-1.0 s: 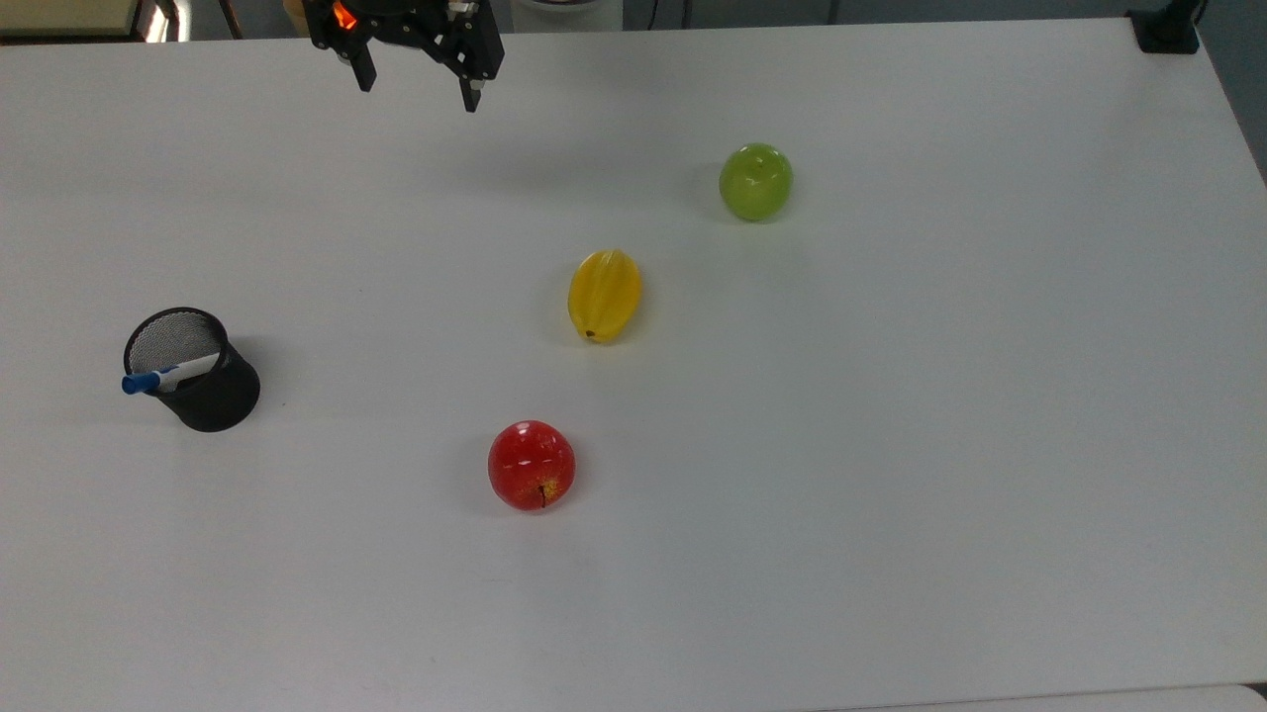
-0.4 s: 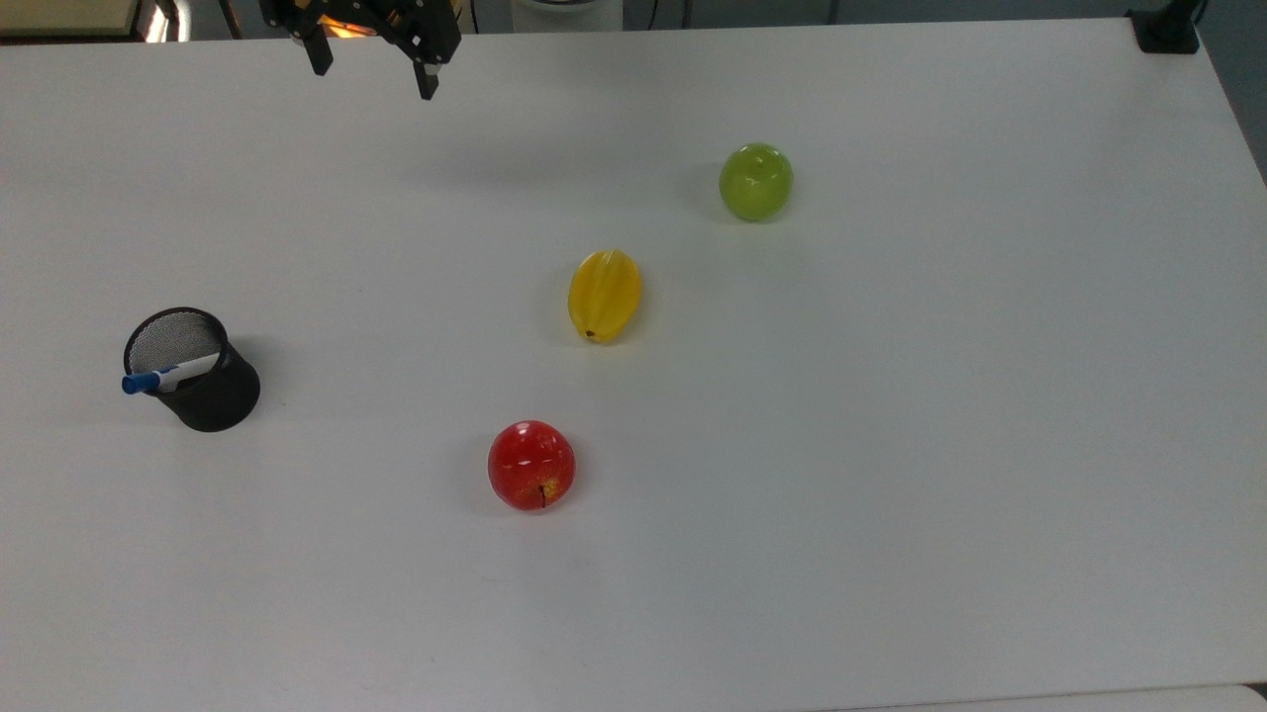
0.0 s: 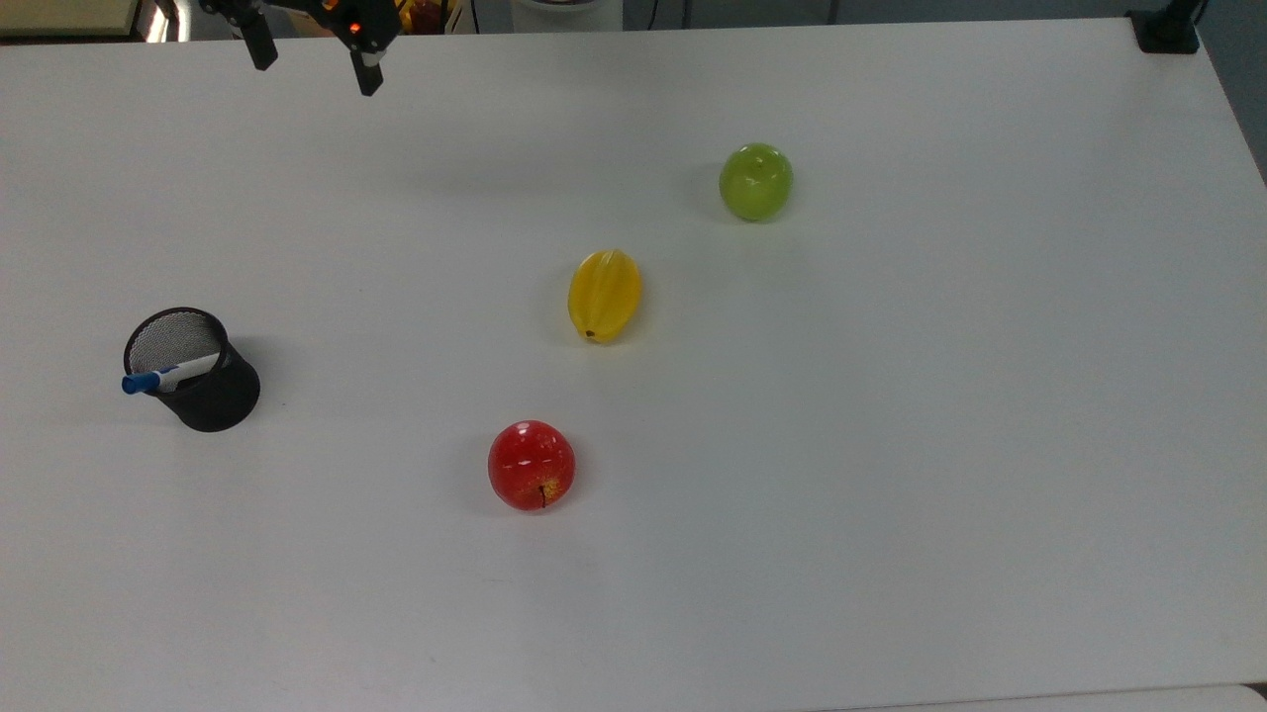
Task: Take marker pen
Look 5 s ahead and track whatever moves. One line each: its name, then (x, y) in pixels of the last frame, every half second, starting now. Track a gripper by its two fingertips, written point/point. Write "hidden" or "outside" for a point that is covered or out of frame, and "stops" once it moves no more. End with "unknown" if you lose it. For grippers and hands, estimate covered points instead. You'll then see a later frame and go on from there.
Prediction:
blue and white marker pen: (178, 372) (178, 372) (178, 372) (178, 372) (178, 372) (174, 370) (174, 370) (174, 370) (170, 368) (129, 358) (73, 299)
gripper: (267, 68)/(364, 91) (178, 150)/(268, 181) (131, 255)/(214, 292) (117, 323)/(187, 355) (109, 370)/(149, 389) (118, 378)/(137, 386) (118, 378)/(137, 386) (118, 378)/(139, 387) (118, 379)/(133, 385) (76, 364)/(92, 371) outside/(3, 284)

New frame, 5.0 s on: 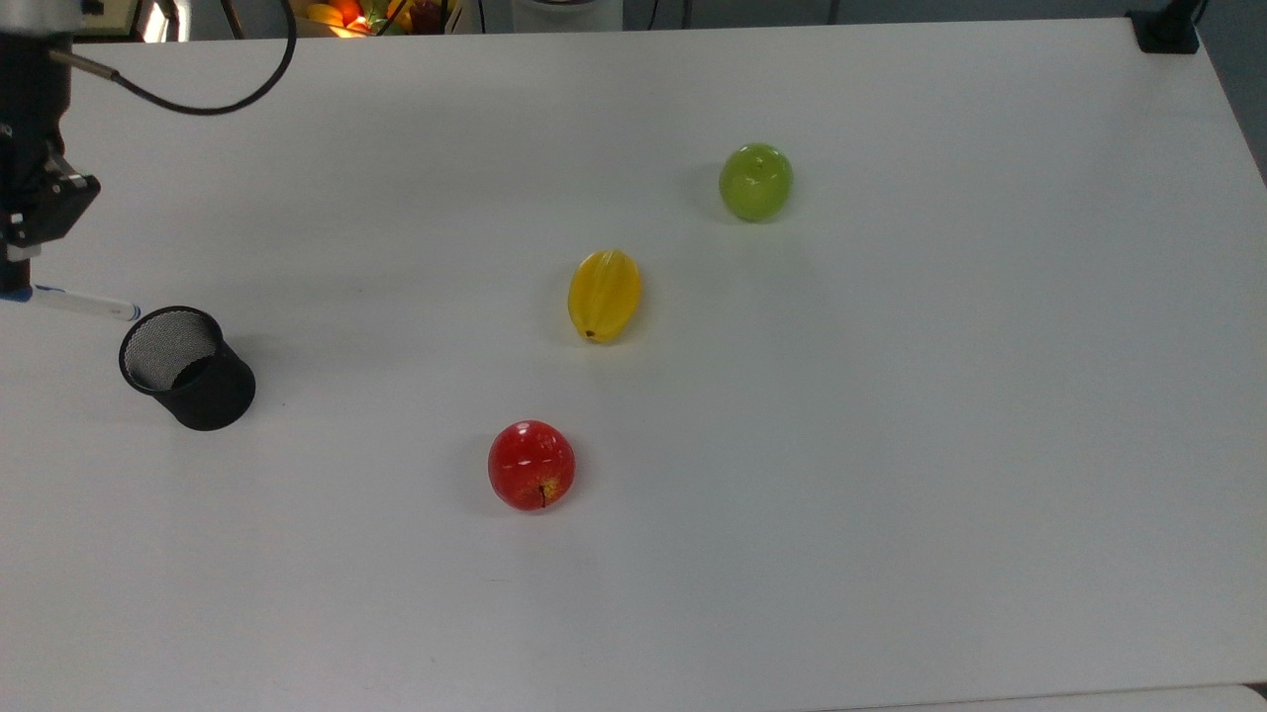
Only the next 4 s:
blue and white marker pen: (67, 301) (211, 274) (385, 249) (471, 246) (504, 258) (510, 261) (516, 261) stops
gripper: outside/(5, 287) (141, 266)/(160, 271) (377, 266)/(394, 268) (458, 294)/(474, 294) (499, 310)/(513, 310) (495, 312)/(522, 311) (437, 287)/(528, 286) (362, 113)/(464, 121) (369, 52)/(471, 59)

